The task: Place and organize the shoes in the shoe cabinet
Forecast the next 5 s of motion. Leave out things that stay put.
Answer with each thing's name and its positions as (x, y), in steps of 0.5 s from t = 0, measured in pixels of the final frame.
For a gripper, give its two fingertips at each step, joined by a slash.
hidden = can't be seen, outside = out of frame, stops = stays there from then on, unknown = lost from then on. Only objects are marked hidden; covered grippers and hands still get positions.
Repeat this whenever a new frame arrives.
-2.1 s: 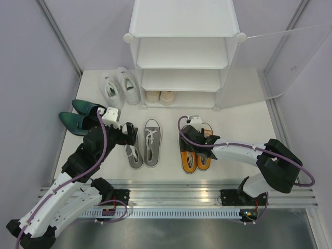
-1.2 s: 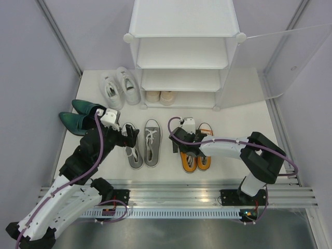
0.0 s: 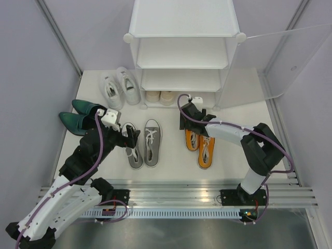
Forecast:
orange sneaker: (191, 129) (190, 115) (188, 102) (187, 103) (187, 103) (186, 101) (186, 99) (187, 95) (188, 90) stops
robot's left gripper: (121, 124)/(139, 130) (122, 124)/(140, 130) (123, 124)/(141, 131) (124, 125)/(142, 131) (125, 125)/(142, 131) (125, 125)/(143, 132) (126, 125)/(143, 132) (127, 125)/(144, 132) (128, 126)/(145, 133) stops
robot's right gripper: (184, 124)/(198, 124) (180, 107)/(193, 107) (180, 99)/(194, 99) (181, 104)/(196, 104) (182, 111)/(196, 111) (181, 119)/(195, 118) (183, 117)/(194, 117) (183, 112)/(193, 113) (185, 106)/(195, 107) (184, 103)/(194, 103) (184, 103)/(194, 103)

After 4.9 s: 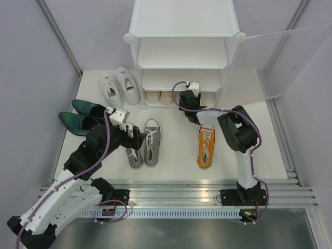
orange sneaker: (206, 145) (206, 145) (206, 145) (206, 145) (206, 145) (206, 145) (206, 145) (206, 145) (205, 143) (205, 134) (203, 114)
robot's right gripper: (184, 103)/(194, 103) (183, 101)/(196, 102) (184, 103)/(198, 104) (193, 113)/(208, 114) (198, 126)/(214, 129) (197, 141)/(213, 143) (197, 142)/(213, 145) (199, 146)/(215, 149) (200, 148)/(212, 150) (200, 139)/(212, 140) (199, 116)/(210, 118)

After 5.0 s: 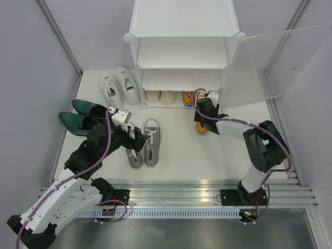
orange sneaker: (202, 113) (202, 107) (202, 108) (202, 108) (202, 108) (202, 108) (203, 104) (203, 101) (204, 97) (204, 95) (205, 92)
robot's right gripper: (199, 115)/(210, 117) (196, 108)/(210, 109) (197, 106)/(211, 107) (197, 111)/(210, 112) (190, 132)/(197, 133) (193, 131)/(198, 132) (201, 125)/(204, 126) (202, 118)/(205, 119) (201, 119)/(205, 119) (200, 115)/(203, 116) (201, 113)/(204, 114)

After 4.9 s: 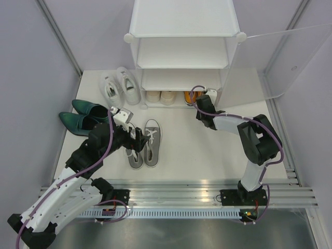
robot's right gripper: (201, 113)/(204, 114) (203, 111)/(206, 111) (200, 107)/(208, 108) (199, 101)/(208, 102) (194, 102)/(202, 102) (191, 99)/(200, 100) (190, 99)/(195, 99) (187, 97)/(192, 98) (194, 101)/(199, 102) (205, 113)/(209, 113) (205, 110)/(208, 110)

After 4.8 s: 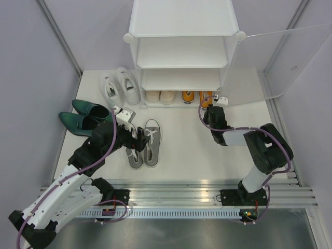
gray sneaker: (133, 146) (133, 146) (133, 146) (133, 146) (133, 146) (133, 146) (133, 146) (132, 146) (133, 140) (146, 121) (162, 97)
robot's left gripper: (134, 129)/(150, 137) (134, 129)/(150, 137) (134, 129)/(150, 137) (133, 128)/(149, 136) (118, 123)/(137, 128) (102, 122)/(123, 122) (100, 122)/(121, 121) (100, 122)/(120, 121) (99, 122)/(120, 121) (95, 122)/(116, 121) (95, 122)/(116, 121)
robot's right gripper: (205, 113)/(209, 113) (202, 104)/(205, 104) (201, 101)/(204, 102) (200, 110)/(206, 111) (176, 127)/(183, 126) (138, 142)/(148, 137) (125, 155)/(137, 148) (132, 153)/(139, 150) (139, 150)/(139, 150) (156, 123)/(156, 123) (171, 103)/(171, 103)

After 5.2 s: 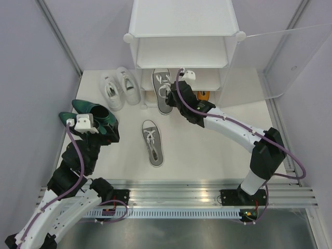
gray sneaker: (163, 89) (157, 83) (153, 74) (153, 74) (153, 74) (153, 74) (153, 74) (153, 73) stops
robot's left gripper: (96, 122)/(117, 121) (100, 122)/(120, 122) (104, 122)/(124, 123) (107, 122)/(126, 124) (108, 122)/(127, 124) (108, 122)/(128, 124) (109, 122)/(129, 125) (110, 122)/(130, 125) stops
robot's right gripper: (170, 95)/(170, 95) (163, 88)/(163, 88) (159, 78)/(159, 78) (155, 75)/(163, 78) (154, 79)/(163, 80) (155, 84)/(164, 85) (157, 91)/(163, 91) (155, 98)/(159, 97) (153, 87)/(156, 87) (154, 82)/(157, 82) (152, 93)/(156, 92)

